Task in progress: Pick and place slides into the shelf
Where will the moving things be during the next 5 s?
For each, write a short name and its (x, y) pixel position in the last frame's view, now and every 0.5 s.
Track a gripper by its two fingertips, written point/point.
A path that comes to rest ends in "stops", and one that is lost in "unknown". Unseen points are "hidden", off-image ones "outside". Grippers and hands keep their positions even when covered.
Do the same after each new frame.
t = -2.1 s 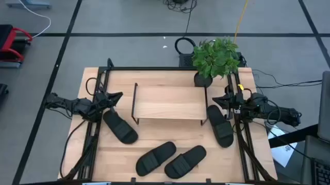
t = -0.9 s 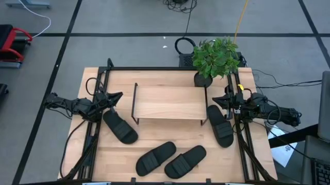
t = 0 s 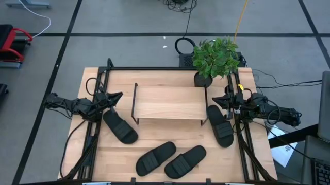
robot's right gripper: (213, 99)/(213, 99) (213, 99)/(213, 99) (213, 99)/(213, 99) (213, 99)/(213, 99) (213, 99)/(213, 99) (213, 99)/(213, 99) (213, 99)/(213, 99) (213, 99)/(213, 99) (214, 98)/(214, 98) (214, 106)/(214, 103) (216, 115)/(215, 113)

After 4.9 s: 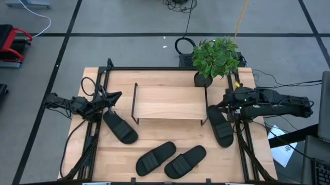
robot's right gripper: (214, 111)/(214, 109) (222, 125)/(222, 125) (221, 136)/(221, 136) (218, 141)/(218, 141) (227, 133)/(227, 133) (223, 139)/(224, 137) (223, 141)/(226, 132) (226, 136)/(228, 129) (224, 132)/(226, 126) (224, 126)/(224, 125) (226, 134)/(226, 134)

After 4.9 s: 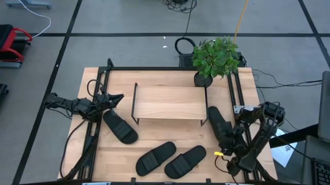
black slide sandal: (221, 128) (218, 138) (216, 143) (216, 149) (204, 155) (191, 134) (178, 114) (175, 112) (175, 114) stops
robot's right gripper: (227, 131)/(227, 131) (223, 142)/(223, 142) (224, 144)/(224, 144) (226, 150)/(226, 150) (213, 154)/(213, 154) (187, 125)/(187, 125) (186, 111)/(186, 111) (185, 118)/(185, 117) (184, 122)/(185, 115) (193, 120)/(194, 115) (197, 127)/(197, 127)

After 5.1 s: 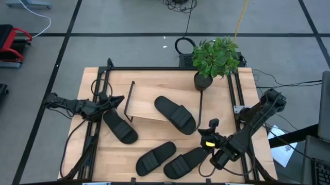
robot's left gripper: (124, 97)/(124, 97) (129, 102)/(129, 103) (134, 108)/(135, 109) (135, 110)/(136, 111) (134, 106)/(134, 106) (126, 98)/(127, 98) (120, 84)/(120, 84) (145, 86)/(145, 87) (170, 90)/(171, 92) (175, 97)/(177, 106) (178, 103)/(180, 113)
robot's right gripper: (198, 129)/(198, 129) (199, 126)/(199, 126) (200, 120)/(200, 120) (202, 118)/(202, 118) (202, 123)/(202, 123) (207, 129)/(207, 129) (212, 121)/(212, 121) (213, 116)/(213, 116) (212, 117)/(212, 117) (212, 119)/(212, 119) (204, 120)/(204, 120)

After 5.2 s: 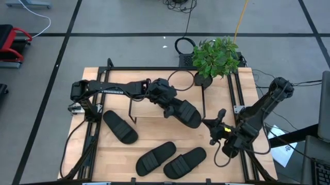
black slide sandal: (179, 110) (179, 110) (179, 110) (179, 111) (177, 112) (175, 113) (175, 113) (178, 112) (178, 106) (177, 100) (177, 96)
robot's left gripper: (180, 104)/(181, 114) (182, 106)/(183, 113) (182, 108)/(182, 115) (184, 111)/(184, 118) (180, 112)/(180, 112) (169, 120)/(169, 120) (174, 119)/(174, 119) (173, 118)/(173, 118) (173, 111)/(173, 111) (170, 102)/(170, 102) (174, 97)/(172, 100)

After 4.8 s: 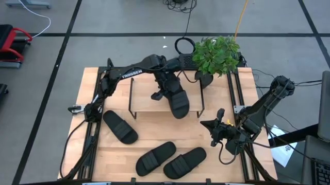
robot's left gripper: (172, 100)/(171, 100) (176, 93)/(171, 100) (171, 92)/(169, 96) (164, 85)/(164, 85) (163, 86)/(163, 86) (167, 86)/(167, 86) (165, 85)/(165, 85) (169, 87)/(169, 87) (166, 86)/(166, 86) (158, 92)/(158, 92) (138, 92)/(138, 92)
robot's right gripper: (200, 121)/(200, 121) (200, 122)/(200, 122) (200, 123)/(200, 123) (200, 123)/(200, 123) (200, 123)/(200, 123) (200, 123)/(200, 123) (200, 123)/(200, 123) (200, 123)/(200, 123) (200, 123)/(200, 123) (209, 123)/(209, 123) (213, 113)/(213, 113)

